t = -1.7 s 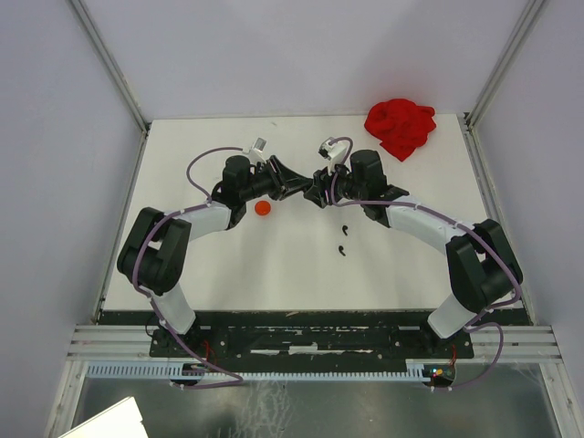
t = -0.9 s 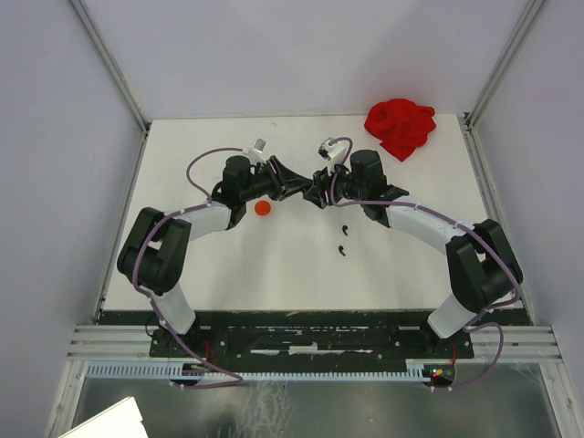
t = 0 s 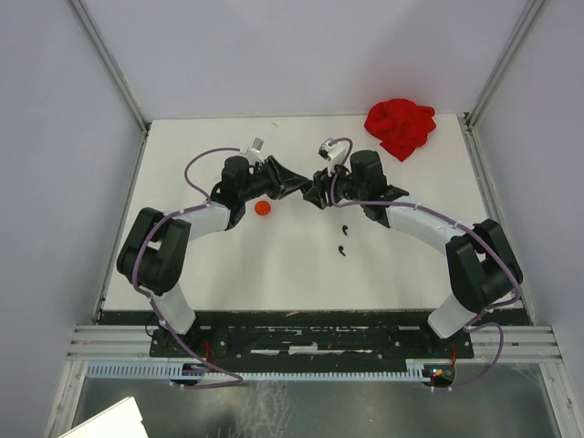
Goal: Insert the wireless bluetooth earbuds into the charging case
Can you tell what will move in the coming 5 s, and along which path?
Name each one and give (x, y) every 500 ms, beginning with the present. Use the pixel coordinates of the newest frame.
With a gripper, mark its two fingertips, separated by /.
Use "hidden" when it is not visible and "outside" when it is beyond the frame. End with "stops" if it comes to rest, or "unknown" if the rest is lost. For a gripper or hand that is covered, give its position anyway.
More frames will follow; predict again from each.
black charging case: (307, 186) (307, 186) (304, 190) (298, 195) (296, 193) (297, 190) (296, 190) (292, 190) (286, 188) stops
robot's left gripper: (304, 185)/(308, 181) (305, 183)/(307, 180) (304, 184)/(306, 182) (287, 197)/(289, 194) (289, 187)/(289, 184) (291, 188)/(291, 184) (291, 186)/(292, 183) (289, 185)/(290, 182) (281, 184)/(281, 181) stops
robot's right gripper: (305, 196)/(315, 187) (305, 195)/(315, 187) (303, 196)/(318, 183) (316, 181)/(339, 174) (313, 194)/(336, 189) (307, 189)/(331, 184) (303, 191)/(328, 186) (309, 198)/(333, 193) (333, 216)/(350, 212) (338, 225)/(351, 222) (338, 224)/(351, 222)

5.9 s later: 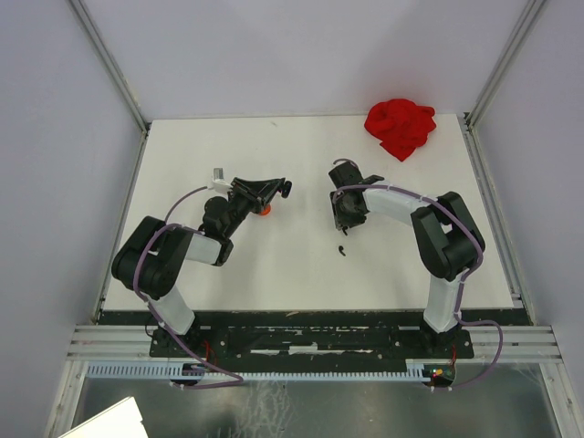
black earbud: (345, 230) (345, 229) (344, 228) (336, 209) (325, 181) (315, 177) (305, 178) (301, 181) stops
robot's right gripper: (340, 227)/(350, 225) (342, 226)/(349, 225) (345, 225)/(346, 225) (334, 190)/(335, 190) (326, 176)/(327, 176) (316, 170)/(317, 169) (305, 174)/(306, 173) (301, 178)/(302, 177) stops

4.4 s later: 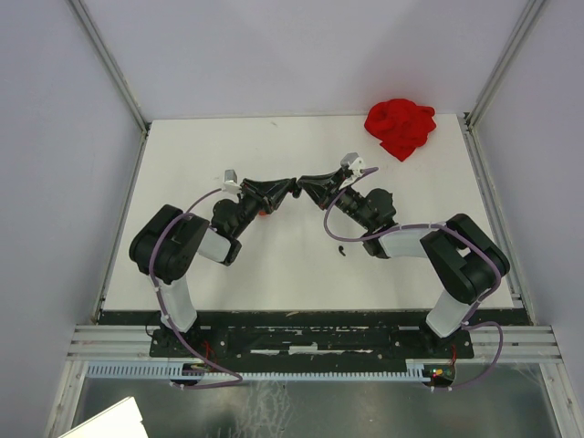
robot's right gripper: (299, 180)/(300, 179) (298, 181)/(299, 180) (298, 181)/(299, 180) (298, 181)/(299, 180) (299, 181)/(299, 180) (299, 181)/(300, 180) (301, 179)/(302, 179) (301, 180)/(302, 179) (302, 179)/(303, 178) (303, 175)/(313, 167) (316, 157)/(332, 152)

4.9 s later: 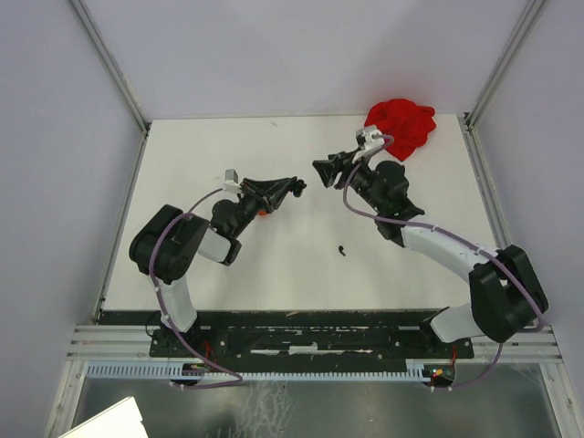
black charging case: (297, 187) (297, 192) (297, 192) (297, 191) (298, 190) (301, 188) (303, 185) (304, 187) (305, 188) (307, 192) (307, 192)
robot's left gripper: (291, 183)/(290, 180) (291, 188)/(291, 185) (292, 187)/(292, 184) (292, 187)/(292, 184) (292, 186)/(292, 183) (293, 186)/(293, 182) (300, 181)/(300, 178) (301, 182)/(301, 179) (302, 183)/(302, 179) (303, 188)/(303, 184) (303, 188)/(304, 185)
robot's right gripper: (315, 162)/(328, 156) (317, 203)/(336, 198) (305, 201)/(324, 195) (308, 191)/(328, 185) (323, 207)/(344, 200) (321, 197)/(337, 192) (306, 181)/(319, 176) (306, 184)/(316, 180) (309, 183)/(312, 181) stops

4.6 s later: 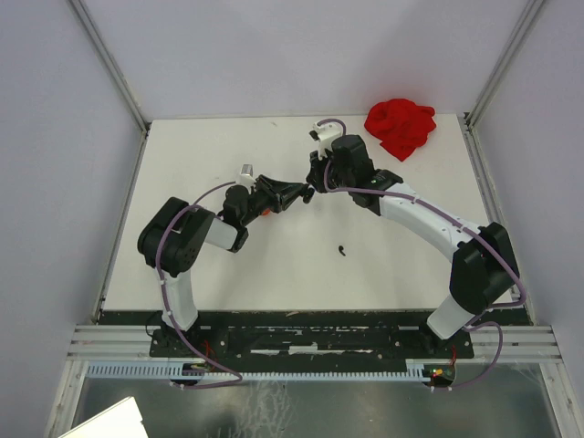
robot's right gripper: (308, 178)/(310, 177) (307, 183)/(309, 182) (310, 184)/(312, 183) (310, 185)/(312, 184) (310, 187)/(312, 186) (304, 193)/(315, 185) (315, 182)/(332, 175) (319, 184)/(337, 178) (315, 186)/(332, 179) (312, 187)/(328, 180) (310, 186)/(327, 179)

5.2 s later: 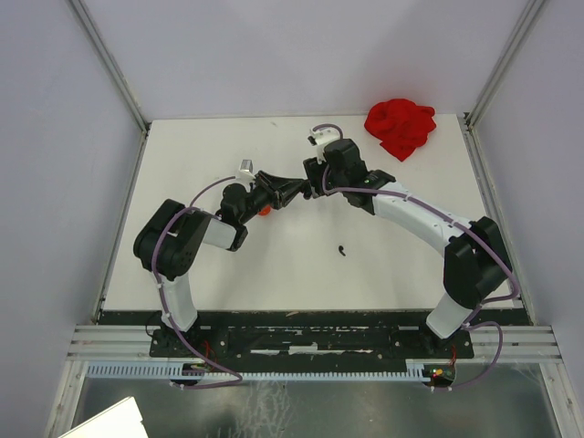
black charging case: (307, 189) (301, 191) (294, 193) stops
black earbud: (341, 250) (341, 250) (341, 250) (341, 250) (341, 250) hidden (341, 250) (341, 250) (336, 240) (321, 190) (312, 169)
robot's left gripper: (304, 185)/(304, 181) (300, 185)/(300, 181) (289, 188)/(288, 184) (288, 187)/(288, 183) (288, 188)/(288, 184) (288, 187)/(287, 184) (287, 187)/(287, 183) (287, 186)/(287, 183) (287, 186)/(287, 183) (288, 188)/(288, 184) (291, 183)/(290, 180)
robot's right gripper: (310, 185)/(326, 177) (319, 184)/(336, 177) (336, 219)/(352, 212) (339, 248)/(354, 241) (339, 252)/(352, 246) (339, 254)/(348, 250) (337, 251)/(343, 247) (337, 249)/(342, 247) (337, 244)/(339, 243) (319, 179)/(322, 178) (314, 175)/(316, 174)

